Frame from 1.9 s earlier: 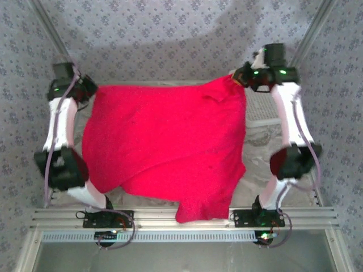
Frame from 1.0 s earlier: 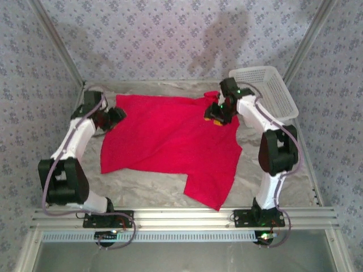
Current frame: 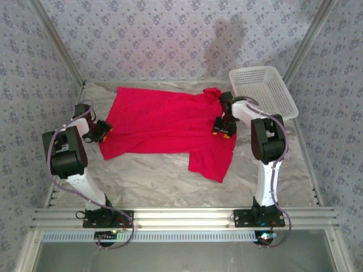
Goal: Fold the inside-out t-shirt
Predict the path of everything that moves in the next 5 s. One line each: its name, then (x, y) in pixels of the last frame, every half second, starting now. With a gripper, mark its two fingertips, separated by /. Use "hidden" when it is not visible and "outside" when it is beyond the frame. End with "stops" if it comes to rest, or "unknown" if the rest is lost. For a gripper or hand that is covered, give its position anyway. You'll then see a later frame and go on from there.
red t-shirt: (174, 126) (174, 126) (174, 126) (174, 128) (177, 135) (177, 137) (170, 144) (168, 150) (168, 150) (169, 149) (169, 147)
robot's left gripper: (106, 137)/(110, 130) (98, 145)/(103, 138) (108, 160)/(110, 157) (99, 140)/(99, 140) (99, 149)/(99, 149) (112, 117)/(118, 112) (120, 129)/(124, 124) (113, 135)/(118, 129) (116, 128)/(122, 123) (118, 129)/(123, 125) (120, 134)/(125, 129)
robot's right gripper: (216, 134)/(225, 136) (207, 137)/(217, 138) (208, 151)/(217, 153) (208, 170)/(216, 171) (216, 185)/(224, 185) (202, 139)/(211, 141) (200, 151)/(208, 152) (195, 133)/(204, 135) (192, 101)/(199, 104) (192, 99)/(192, 100) (186, 71)/(190, 79)

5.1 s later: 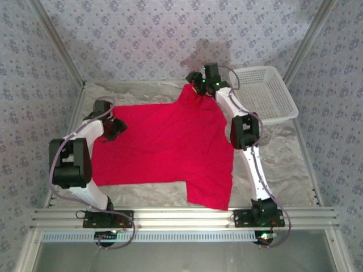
red t-shirt: (169, 147) (169, 142) (169, 137) (170, 134) (171, 133) (171, 133) (171, 133) (172, 134) (174, 138) (177, 140) (177, 140)
robot's left gripper: (119, 133)/(124, 129) (122, 124)/(128, 119) (127, 112)/(132, 107) (123, 111)/(129, 106) (95, 151)/(101, 144) (100, 160)/(102, 157) (100, 156)/(100, 156) (99, 156)/(99, 156) (95, 155)/(96, 154) (99, 170)/(103, 163) (100, 168)/(100, 168)
robot's right gripper: (187, 79)/(193, 86) (192, 100)/(200, 105) (199, 98)/(206, 103) (207, 93)/(215, 98) (201, 120)/(212, 122) (215, 147)/(226, 149) (217, 189)/(228, 190) (221, 193)/(221, 193) (226, 197)/(226, 197) (226, 192)/(226, 192) (227, 189)/(227, 189)

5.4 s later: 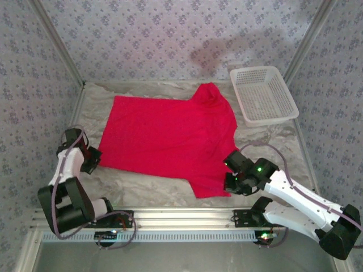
red t-shirt: (177, 139) (176, 133) (175, 126) (175, 124) (174, 123) (172, 133) (171, 139) stops
robot's left gripper: (97, 163)/(97, 163) (100, 151)/(100, 151) (106, 124)/(106, 124) (104, 121)/(110, 116) (122, 136)/(128, 130) (114, 152)/(119, 146) (115, 156)/(122, 150) stops
robot's right gripper: (228, 189)/(228, 189) (228, 167)/(228, 167) (227, 131)/(227, 131) (216, 115)/(222, 117) (214, 147)/(216, 148) (222, 165)/(224, 166) (207, 160)/(216, 162) (200, 153)/(201, 154) (193, 139)/(201, 141) (198, 162)/(209, 163) (202, 157)/(204, 157)

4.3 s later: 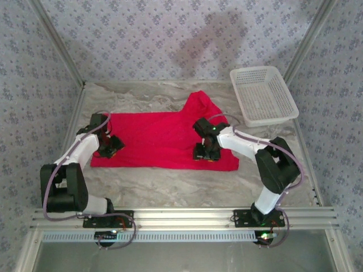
red t-shirt: (171, 139) (171, 139) (171, 139) (171, 138) (171, 138) (172, 141) (176, 154) (176, 154) (176, 154) (175, 152) (175, 151)
robot's left gripper: (115, 153)/(121, 148) (115, 154)/(122, 149) (115, 154)/(122, 149) (116, 154)/(122, 149) (117, 146)/(123, 141) (116, 159)/(121, 154) (110, 134)/(116, 128) (110, 121)/(116, 116) (107, 126)/(114, 122) (109, 125)/(111, 124) (110, 122)/(110, 122)
robot's right gripper: (198, 159)/(208, 160) (200, 159)/(207, 160) (203, 150)/(203, 150) (187, 126)/(195, 125) (204, 148)/(214, 149) (210, 165)/(219, 166) (208, 133)/(220, 136) (202, 104)/(212, 105) (206, 107)/(216, 107) (208, 108)/(216, 109) (210, 99)/(210, 99)

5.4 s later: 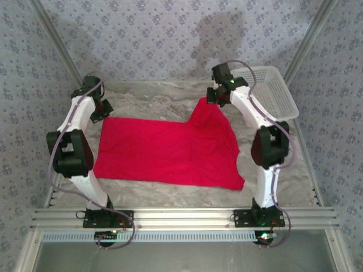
red t-shirt: (175, 150) (174, 155) (172, 161) stops
robot's left gripper: (104, 116)/(104, 116) (100, 134)/(100, 134) (97, 143)/(97, 143) (99, 164)/(103, 161) (103, 144)/(109, 139) (109, 145)/(115, 140) (109, 145)/(115, 140) (110, 144)/(115, 139) (111, 144)/(116, 139) (117, 141)/(122, 137) (117, 142)/(123, 138)
robot's right gripper: (213, 100)/(213, 100) (225, 128)/(225, 128) (231, 148)/(231, 148) (231, 168)/(236, 170) (217, 153)/(225, 155) (207, 157)/(215, 159) (207, 161)/(217, 163) (206, 163)/(206, 163) (202, 175)/(212, 178) (206, 149)/(216, 153) (200, 172)/(212, 174)

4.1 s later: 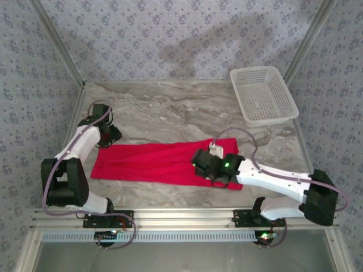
red t-shirt: (172, 163) (172, 163) (172, 163) (172, 163) (174, 162) (175, 161) (182, 160) (187, 159) (168, 159) (152, 158) (149, 157)
robot's left gripper: (111, 142)/(117, 138) (117, 141)/(123, 137) (117, 142)/(123, 138) (115, 151)/(121, 146) (112, 141)/(119, 136) (109, 143)/(116, 137) (115, 146)/(121, 141) (116, 139)/(122, 133) (105, 137)/(110, 130) (99, 142)/(103, 135) (100, 143)/(104, 135)
robot's right gripper: (201, 168)/(212, 171) (201, 157)/(212, 160) (200, 165)/(213, 167) (216, 157)/(228, 162) (222, 154)/(240, 159) (224, 158)/(236, 160) (237, 159)/(238, 159) (237, 145)/(238, 146) (186, 133)/(187, 133) (136, 140)/(137, 140) (142, 154)/(150, 151)

